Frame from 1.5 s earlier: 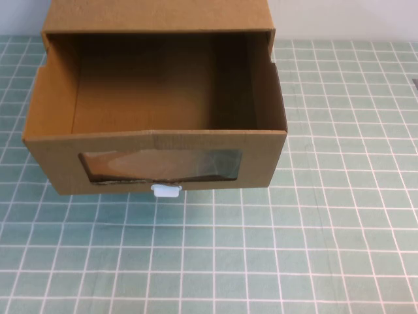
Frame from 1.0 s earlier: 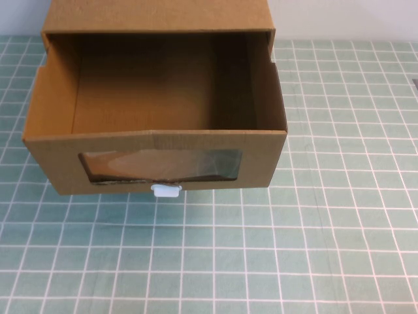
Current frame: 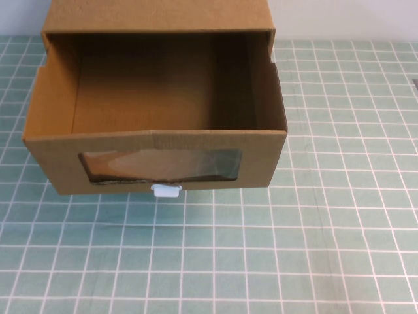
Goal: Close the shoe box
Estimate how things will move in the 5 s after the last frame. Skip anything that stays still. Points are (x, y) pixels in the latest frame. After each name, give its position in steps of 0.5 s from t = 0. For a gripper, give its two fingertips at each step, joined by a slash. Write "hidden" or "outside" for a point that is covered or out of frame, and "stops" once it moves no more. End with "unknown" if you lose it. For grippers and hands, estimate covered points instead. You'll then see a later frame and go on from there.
cardboard shoe box drawer: (157, 109) (157, 109) (157, 109) (157, 109) (157, 109) (157, 109) (157, 110) (157, 111) (157, 111) (157, 111) (159, 96)
right gripper: outside outside outside outside outside (285, 149)/(288, 139) (257, 151)/(270, 148) (205, 144)/(219, 147) (193, 177)/(208, 180) (187, 182)/(199, 184) (186, 135)/(198, 138)

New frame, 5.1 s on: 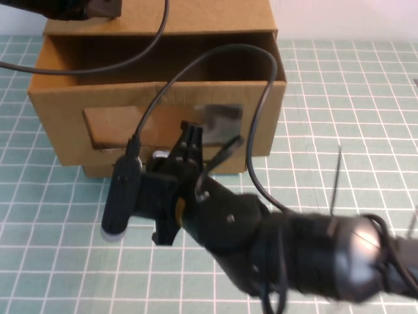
cardboard shoe box drawer: (160, 92) (165, 79) (170, 66) (172, 59) stops
right gripper: (186, 124)/(198, 127) (191, 98)/(203, 101) (196, 72)/(207, 76) (178, 43)/(189, 46) (237, 50)/(244, 57) outside outside outside outside outside outside

